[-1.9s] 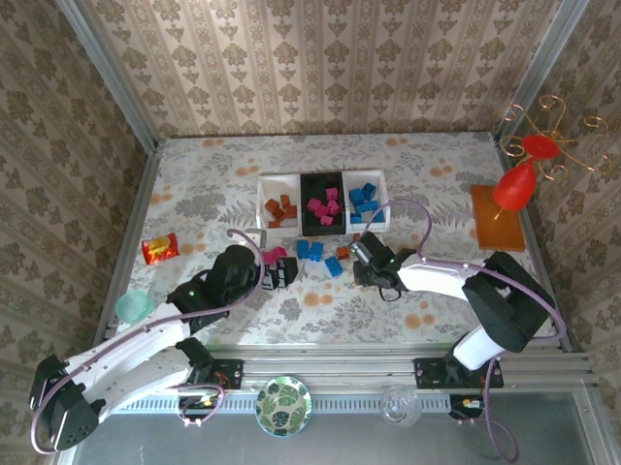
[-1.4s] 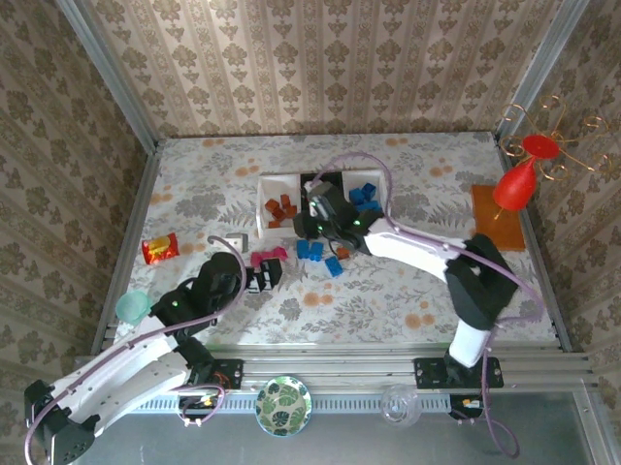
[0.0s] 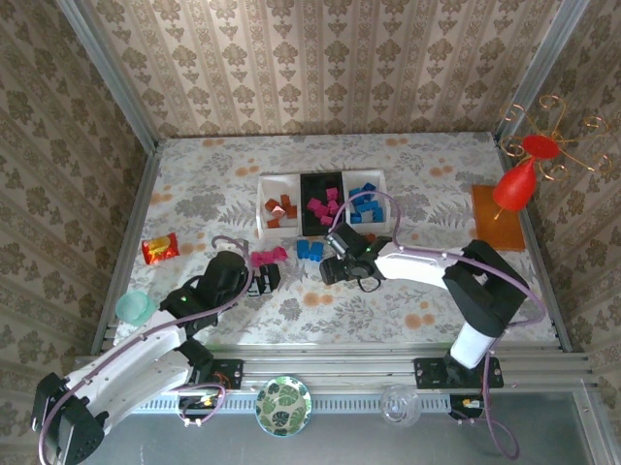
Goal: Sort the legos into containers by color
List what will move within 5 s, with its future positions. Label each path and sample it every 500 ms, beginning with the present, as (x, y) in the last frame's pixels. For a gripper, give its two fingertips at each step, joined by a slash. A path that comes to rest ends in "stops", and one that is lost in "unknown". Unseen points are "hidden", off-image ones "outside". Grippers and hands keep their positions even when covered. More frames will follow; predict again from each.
pink lego brick: (256, 259) (256, 259) (256, 259) (256, 259) (256, 259) hidden hidden hidden hidden hidden (323, 202)
pink lego brick: (268, 257) (268, 257) (268, 257) (268, 257) (268, 257) (269, 256) (273, 264) (277, 272) stops
robot's left gripper: (241, 271)/(273, 269) (241, 271)/(274, 269) (241, 271)/(273, 268) (239, 272)/(271, 269) (236, 268)/(259, 264) (243, 254)/(261, 250) (248, 257)/(259, 255) (242, 270)/(257, 266) (268, 256)/(276, 256) (319, 201)/(328, 202) (289, 231)/(312, 234)
robot's right gripper: (328, 273)/(350, 266) (333, 271)/(342, 268) (365, 212)/(375, 213) (350, 201)/(372, 202) (325, 246)/(347, 242) (330, 243)/(353, 239) (331, 242)/(354, 239) (333, 240)/(356, 237) (348, 242)/(371, 240) (363, 248)/(387, 247) (364, 249)/(388, 249)

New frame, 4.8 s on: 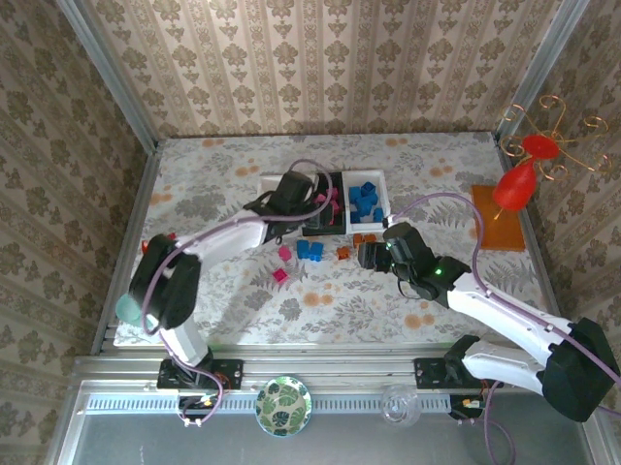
pink lego brick: (279, 275) (279, 275) hidden hidden hidden hidden (319, 213) stops
robot's left gripper: (306, 209)/(327, 211) (268, 270)/(294, 272) (268, 277)/(284, 278) (283, 264)/(295, 265) (318, 207)/(330, 208) (307, 198)/(332, 200) (250, 258)/(282, 259) (239, 268)/(271, 267) stops
robot's right gripper: (364, 248)/(389, 248) (363, 253)/(387, 252) (363, 250)/(387, 250) (364, 249)/(388, 249) (366, 251)/(390, 251) (361, 253)/(386, 252) (314, 262)/(337, 259) (332, 253)/(355, 257) (341, 246)/(358, 254) (347, 251)/(352, 253) (335, 253)/(359, 255)

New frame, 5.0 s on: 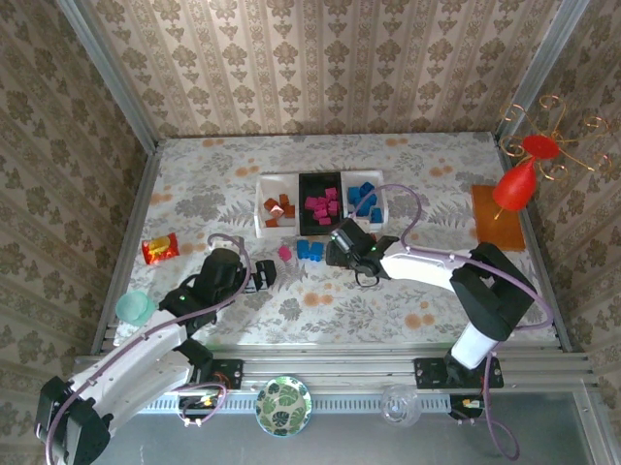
orange lego brick: hidden (358, 240) (358, 240) hidden hidden hidden hidden hidden hidden hidden (280, 220)
robot's right gripper: (335, 253)/(359, 255) (336, 264)/(347, 261) (266, 209)/(275, 206) (273, 208)/(295, 203) (348, 243)/(371, 243) (348, 239)/(363, 238) (350, 236)/(363, 234) (354, 237)/(362, 235) (334, 241)/(341, 239) (273, 201)/(292, 197) (351, 235)/(378, 234)

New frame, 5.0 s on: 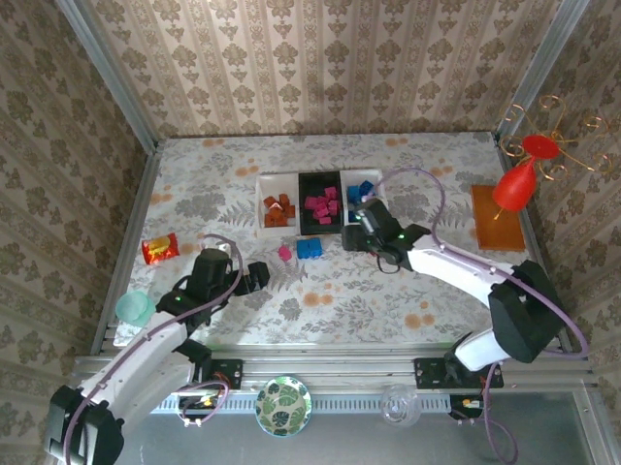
pink lego brick: (284, 253) (284, 253) (284, 253) (284, 253) hidden hidden hidden hidden hidden (309, 191) (309, 191)
robot's left gripper: (233, 275)/(263, 269) (235, 275)/(265, 268) (234, 274)/(264, 267) (231, 277)/(261, 270) (233, 267)/(262, 260) (222, 268)/(253, 261) (222, 269)/(253, 262) (223, 270)/(255, 263) (257, 260)/(284, 258) (260, 246)/(288, 244) (244, 260)/(275, 257)
robot's right gripper: (350, 235)/(377, 233) (365, 251)/(382, 250) (347, 242)/(354, 241) (274, 193)/(291, 190) (286, 222)/(305, 217) (275, 256)/(288, 247) (277, 254)/(286, 247) (286, 255)/(292, 251) (310, 193)/(329, 190) (313, 242)/(332, 238) (321, 245)/(332, 245)

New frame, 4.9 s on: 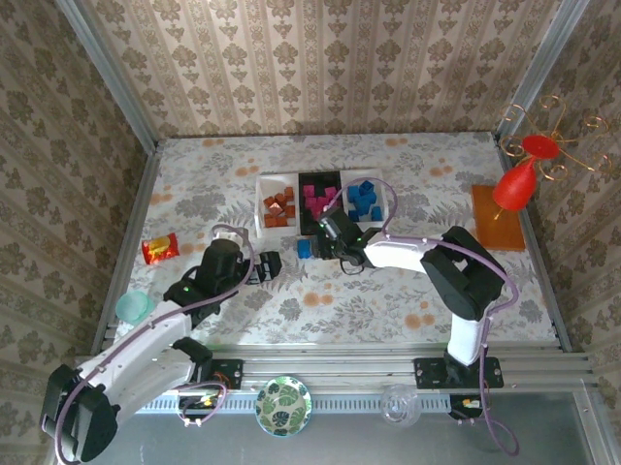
blue lego brick: (303, 249) (303, 249) (303, 249) hidden hidden hidden hidden hidden hidden (357, 191) (357, 191)
robot's left gripper: (244, 260)/(275, 257) (244, 261)/(275, 258) (248, 267)/(279, 264) (270, 256)/(298, 256) (293, 246)/(315, 249) (316, 250)/(325, 252) (361, 180)/(372, 182) (308, 191)/(341, 197) (197, 214)/(235, 212) (184, 228)/(217, 226) (179, 223)/(213, 220)
robot's right gripper: (318, 245)/(329, 244) (328, 251)/(348, 249) (342, 242)/(351, 241) (356, 195)/(375, 197) (367, 207)/(391, 209) (386, 225)/(410, 229) (396, 237)/(421, 242) (396, 235)/(429, 241) (405, 230)/(439, 240) (416, 227)/(452, 237) (429, 225)/(466, 230)

